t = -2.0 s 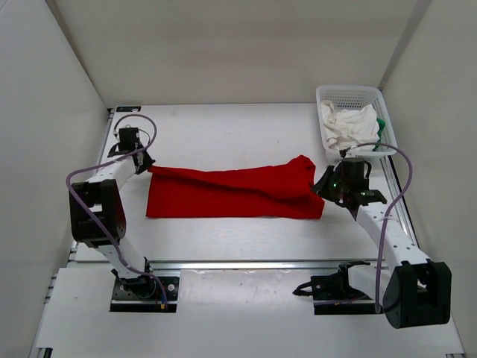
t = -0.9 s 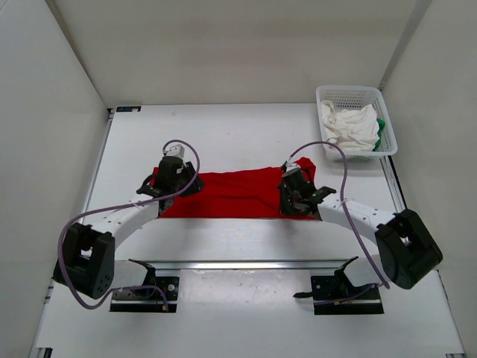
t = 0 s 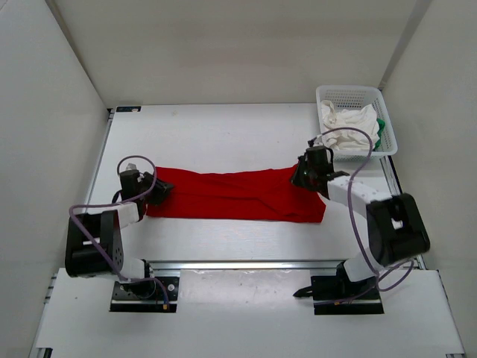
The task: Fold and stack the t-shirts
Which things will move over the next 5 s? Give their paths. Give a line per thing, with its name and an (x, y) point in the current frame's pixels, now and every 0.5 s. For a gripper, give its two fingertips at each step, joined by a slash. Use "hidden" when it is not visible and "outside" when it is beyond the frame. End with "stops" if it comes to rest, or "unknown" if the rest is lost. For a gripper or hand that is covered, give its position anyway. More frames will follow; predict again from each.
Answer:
red t-shirt: (237, 194) (237, 194) (237, 194) (234, 193) (234, 193) (225, 174) (219, 160) (219, 160) (219, 161) (253, 184) (260, 189)
robot's left gripper: (170, 191)/(173, 185) (195, 172)/(200, 168) (196, 180)/(200, 176) (187, 182)/(190, 177) (191, 175)/(196, 170) (194, 188)/(201, 185) (188, 197)/(195, 194) (179, 196)/(187, 193) (182, 199)/(190, 196) (202, 214)/(210, 214) (216, 240)/(228, 243)
robot's right gripper: (290, 179)/(292, 180) (302, 168)/(307, 170) (301, 166)/(303, 167) (307, 170)/(309, 172) (290, 173)/(291, 174) (262, 155)/(264, 155) (249, 132)/(256, 132) (219, 195)/(227, 196) (211, 184)/(213, 184) (276, 201)/(284, 203) (285, 234)/(295, 236)

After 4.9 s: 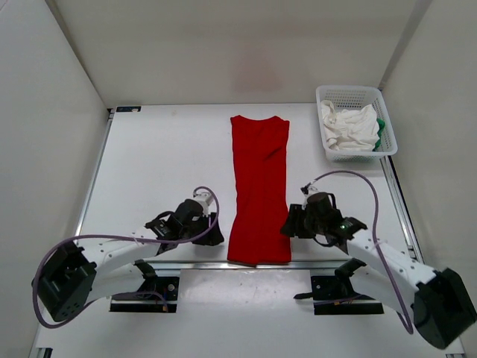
red t-shirt: (260, 189) (260, 189) (259, 193) (260, 176) (260, 167) (260, 163) (260, 161) (259, 162) (257, 164) stops
robot's left gripper: (211, 237)/(223, 238) (227, 248)/(234, 249) (232, 259)/(232, 259) (236, 194)/(236, 194) (231, 170)/(231, 170) (231, 156)/(237, 155) (246, 195)/(249, 194) (242, 197)/(246, 197) (236, 199)/(241, 199) (221, 207)/(232, 206) (231, 204)/(235, 203)
robot's right gripper: (281, 230)/(291, 231) (288, 250)/(296, 252) (287, 259)/(288, 259) (289, 199)/(291, 200) (287, 168)/(288, 169) (285, 157)/(291, 159) (265, 173)/(267, 173) (256, 174)/(258, 174) (268, 147)/(269, 147) (284, 196)/(292, 199) (279, 203)/(283, 204)

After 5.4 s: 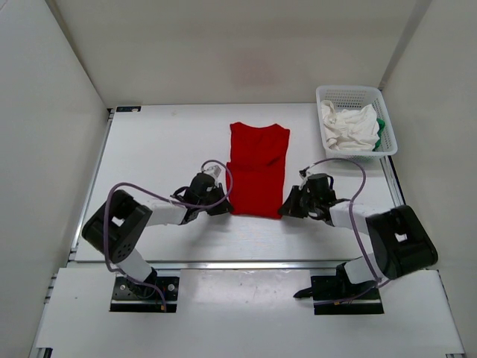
red t-shirt: (257, 170) (244, 193) (242, 179) (239, 164) (238, 165) (237, 168) (237, 168) (221, 149) (158, 135) (127, 133) (127, 133)
robot's left gripper: (233, 209)/(233, 209) (225, 235)/(225, 235) (212, 160)/(212, 160) (202, 145)/(209, 142) (228, 167)/(234, 165) (217, 185)/(226, 181) (206, 179)/(216, 174) (221, 151)/(221, 151) (123, 136)/(123, 136) (128, 161)/(132, 150) (164, 151)/(180, 140)
robot's right gripper: (278, 211)/(279, 212) (278, 229)/(279, 229) (265, 148)/(266, 149) (265, 125)/(270, 127) (254, 161)/(256, 161) (259, 171)/(262, 172) (257, 174)/(267, 175) (260, 193)/(270, 194) (254, 201)/(264, 201) (253, 199)/(263, 199) (260, 184)/(262, 184)

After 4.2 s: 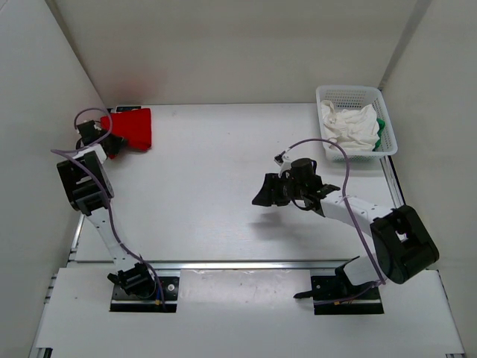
robot's left gripper: (127, 142)/(127, 141) (138, 168)/(144, 156) (177, 151)/(195, 145) (198, 166)/(218, 162) (212, 165)/(234, 168) (216, 160)/(236, 166) (218, 160)/(239, 166) (215, 157)/(235, 156) (221, 167)/(222, 167) (216, 178)/(229, 178) (209, 186)/(221, 186)
robot's right gripper: (252, 201)/(262, 201) (257, 190)/(258, 190) (267, 169)/(269, 169) (294, 151)/(296, 151) (294, 158)/(303, 158) (281, 157)/(308, 156) (285, 161)/(311, 160) (279, 141)/(301, 140) (274, 156)/(291, 154) (329, 126)/(343, 130) (334, 128)/(345, 132)

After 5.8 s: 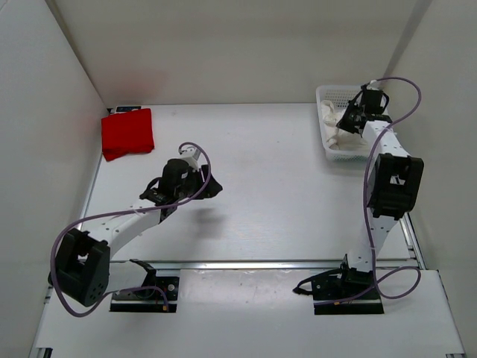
white t-shirt: (350, 128) (333, 142) (294, 171) (279, 183) (276, 186) (276, 186) (274, 185) (255, 177) (243, 168) (253, 163) (244, 161)
robot's left gripper: (210, 188)/(221, 187) (204, 178)/(215, 176) (190, 176)/(201, 173) (178, 182)/(188, 177) (195, 193)/(205, 187) (209, 196)/(213, 191) (210, 189)/(210, 189) (169, 144)/(169, 144) (143, 152)/(143, 152) (153, 178)/(153, 178) (154, 188)/(154, 188)
robot's right gripper: (337, 124)/(339, 125) (306, 28)/(308, 27) (281, 64)/(283, 64) (204, 164)/(210, 162) (295, 180)/(302, 183) (307, 190)/(318, 197) (307, 171)/(309, 171) (288, 126)/(290, 126) (299, 99)/(301, 99) (269, 105)/(273, 105) (268, 172)/(279, 171)

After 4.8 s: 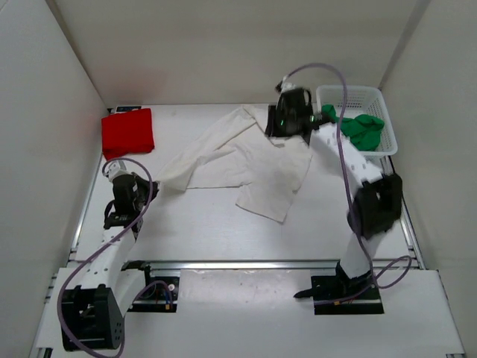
white t-shirt: (244, 161) (243, 162) (243, 162) (243, 162) (243, 162) (243, 162) (246, 156) (249, 149) (235, 190) (225, 127) (222, 115)
robot's left gripper: (155, 183)/(155, 183) (147, 193)/(148, 192) (151, 206)/(155, 202) (154, 211)/(158, 205) (154, 205)/(154, 204) (156, 201)/(156, 201) (163, 153)/(163, 153) (110, 73)/(110, 73) (144, 122)/(144, 122) (137, 69)/(137, 69) (120, 87)/(120, 87)
robot's right gripper: (267, 134)/(274, 134) (285, 219)/(295, 220) (280, 212)/(290, 215) (277, 213)/(286, 216) (276, 216)/(285, 219) (279, 218)/(282, 219) (289, 177)/(291, 178) (321, 66)/(325, 66) (305, 88)/(308, 88) (310, 45)/(312, 46) (320, 63)/(322, 63)

